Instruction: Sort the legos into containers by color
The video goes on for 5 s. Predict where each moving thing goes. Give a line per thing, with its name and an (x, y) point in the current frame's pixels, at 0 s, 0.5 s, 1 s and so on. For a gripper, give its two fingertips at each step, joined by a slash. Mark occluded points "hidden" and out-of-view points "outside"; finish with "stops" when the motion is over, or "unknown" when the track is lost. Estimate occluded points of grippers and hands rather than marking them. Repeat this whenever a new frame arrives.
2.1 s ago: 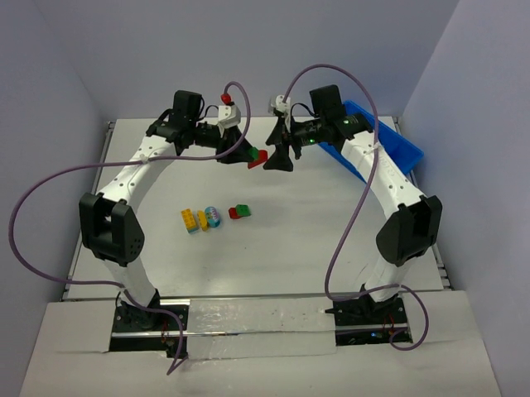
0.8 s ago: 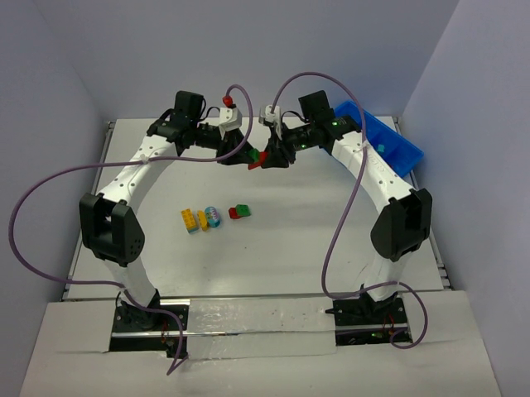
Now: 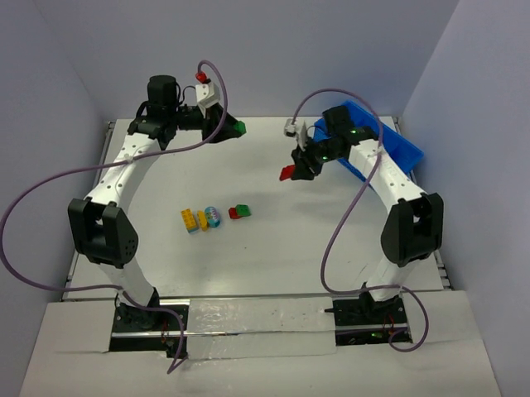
long red lego brick: (289, 172) (361, 159) hidden hidden (400, 162) (396, 162) hidden hidden hidden hidden (393, 160)
small green lego brick: (239, 128) (245, 131) (247, 131) (246, 130) (245, 132) (247, 139) (256, 151) (261, 150) hidden hidden hidden
robot's left gripper: (240, 124)/(242, 133) (246, 128)/(249, 136) (246, 127)/(249, 135) (245, 127)/(249, 134) (243, 131)/(247, 138) (246, 134)/(249, 142) (255, 148)/(257, 158) (261, 146)/(263, 157) (263, 141)/(266, 152) (262, 141)/(265, 152) (254, 130)/(265, 158)
robot's right gripper: (292, 177)/(295, 170) (382, 158)/(390, 153) (397, 157)/(407, 155) (400, 154)/(410, 154) (396, 152)/(411, 153) (382, 145)/(405, 147) (299, 116)/(315, 116) (266, 137)/(276, 137) (261, 148)/(268, 147) (258, 148)/(262, 148) (266, 139)/(269, 140)

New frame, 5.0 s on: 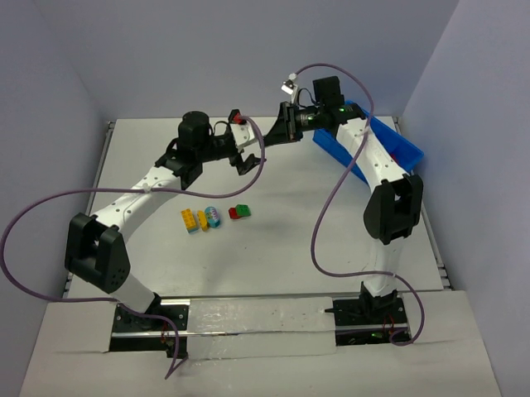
small green lego brick: hidden (320, 117) hidden (346, 123) (349, 121) stops
small red lego brick: (234, 213) (234, 213) (234, 213) (234, 213) (234, 213) (234, 213) (234, 213) (234, 214) (234, 214) (236, 212) (240, 204)
green sloped lego brick: (243, 211) (243, 211) (243, 211) (243, 211) (243, 211) (243, 211) (243, 211) (243, 211) (243, 211) (244, 209) (249, 200)
robot's left gripper: (256, 130)/(266, 158) (223, 123)/(241, 142) (216, 125)/(237, 143) (217, 128)/(237, 145) (231, 172)/(239, 192) (245, 194)/(252, 211) (245, 203)/(251, 218) (240, 207)/(245, 218) (242, 202)/(248, 215) (242, 206)/(246, 215) (242, 207)/(245, 214)
robot's right gripper: (263, 142)/(266, 143) (328, 118)/(333, 119) (344, 112)/(350, 113) (341, 108)/(358, 111) (338, 99)/(362, 101) (338, 109)/(363, 109) (339, 118)/(363, 119) stops

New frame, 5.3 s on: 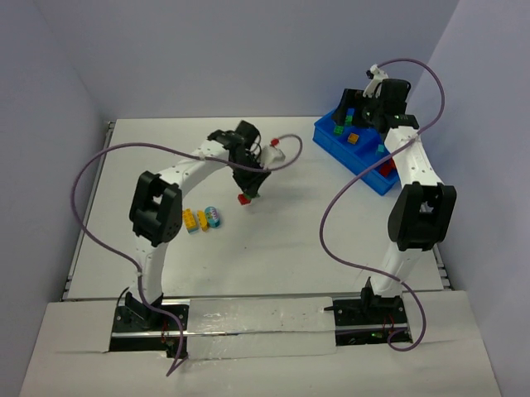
small red lego brick: (243, 198) (236, 133) (239, 122) (240, 122) (243, 121) (250, 122) (306, 127) (378, 132) (392, 155) (393, 165) (391, 170)
green sloped lego brick: (252, 194) (237, 123) (237, 111) (239, 111) (241, 110) (239, 108) (230, 106) (241, 117) (245, 121) (246, 121) (251, 126)
robot's left gripper: (250, 190)/(254, 196) (227, 113)/(236, 112) (230, 113)/(238, 110) (233, 113)/(241, 110) (235, 112)/(244, 109) (234, 111)/(243, 107) (223, 107)/(232, 106) (237, 113)/(246, 116) (239, 119)/(247, 121) (239, 119)/(247, 121) (246, 125)/(253, 128)
robot's right gripper: (331, 117)/(354, 119) (293, 114)/(313, 117) (251, 127)/(270, 130) (239, 123)/(256, 125) (241, 123)/(250, 124) (244, 123)/(249, 123) (308, 127)/(313, 128) (383, 140)/(389, 141) (389, 157)/(395, 158) (388, 166)/(397, 167) (377, 154)/(395, 157)

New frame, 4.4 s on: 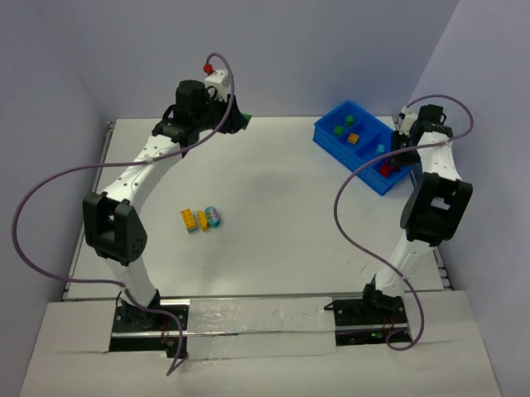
green sloped lego brick: (245, 121) (248, 122) (261, 140) (270, 147) (271, 147) (271, 148) (290, 134) (324, 114) hidden (340, 127) (340, 127)
robot's left gripper: (239, 119)/(247, 121) (242, 121)/(250, 123) (253, 141)/(259, 147) (266, 144)/(271, 154) (270, 144)/(274, 155) (271, 144)/(276, 155) (259, 131)/(274, 157) (219, 121)/(242, 136) (201, 131)/(226, 141) (194, 144)/(217, 155) (205, 176)/(210, 201)
robot's right gripper: (389, 165)/(395, 166) (382, 163)/(401, 165) (313, 129)/(330, 131) (274, 144)/(283, 147) (267, 153)/(274, 153) (265, 150)/(269, 151) (274, 144)/(276, 145) (329, 104)/(335, 105) (336, 113)/(342, 113) (334, 113)/(344, 114) (325, 112)/(347, 114)

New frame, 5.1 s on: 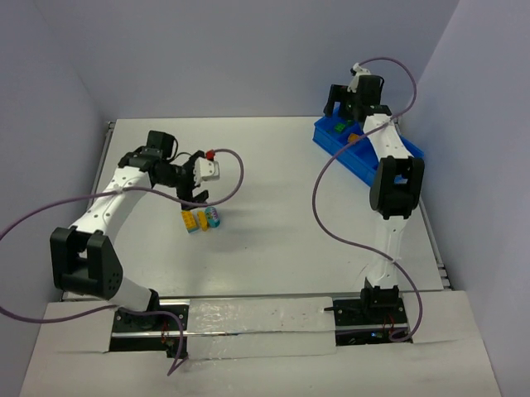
teal printed oval lego: (213, 217) (213, 217) (213, 217) (213, 217) hidden (214, 216) (231, 191) (251, 175) (262, 172) (268, 169) (276, 154)
robot's left gripper: (206, 179)/(209, 205) (211, 190)/(207, 214) (208, 208)/(213, 230) (205, 205)/(213, 226) (202, 216)/(209, 236) (202, 215)/(208, 231) (212, 195)/(218, 212) (238, 173)/(244, 191) (250, 169)/(256, 188) (256, 168)/(262, 188) (252, 160)/(262, 186)
robot's right gripper: (325, 111)/(347, 113) (330, 98)/(355, 99) (329, 107)/(353, 108) (328, 108)/(352, 109) (328, 110)/(352, 111) (326, 114)/(349, 115) (300, 140)/(319, 143) (268, 161)/(281, 164) (260, 169)/(272, 171) (259, 172)/(265, 173) (261, 167)/(265, 168)

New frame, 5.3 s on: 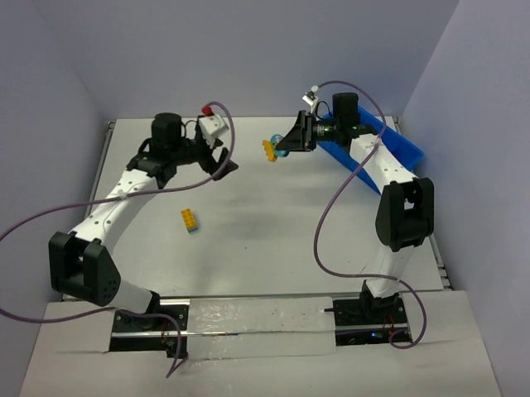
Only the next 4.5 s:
teal printed oval lego: (280, 146) (268, 134) (255, 138) (252, 137) (255, 135) (356, 126) (394, 144) (387, 150) (377, 154) (370, 156)
yellow curved lego brick: (269, 151) (257, 138) (244, 143) (241, 143) (241, 142) (239, 142) (249, 147) stops
robot's left gripper: (225, 145)/(239, 166) (224, 144)/(227, 144) (236, 139)/(234, 141) (243, 139)/(242, 141) (243, 140)/(242, 141) (235, 139)/(238, 142) (248, 145)/(254, 151) (244, 140)/(250, 146) stops
robot's right gripper: (275, 148)/(279, 149) (265, 134)/(266, 135) (253, 140)/(254, 140) (249, 139)/(250, 139) (252, 137)/(253, 137) (349, 124)/(354, 125) (394, 146)/(403, 148) (374, 148)/(383, 149) (367, 148)/(376, 149) (358, 147)/(376, 149)

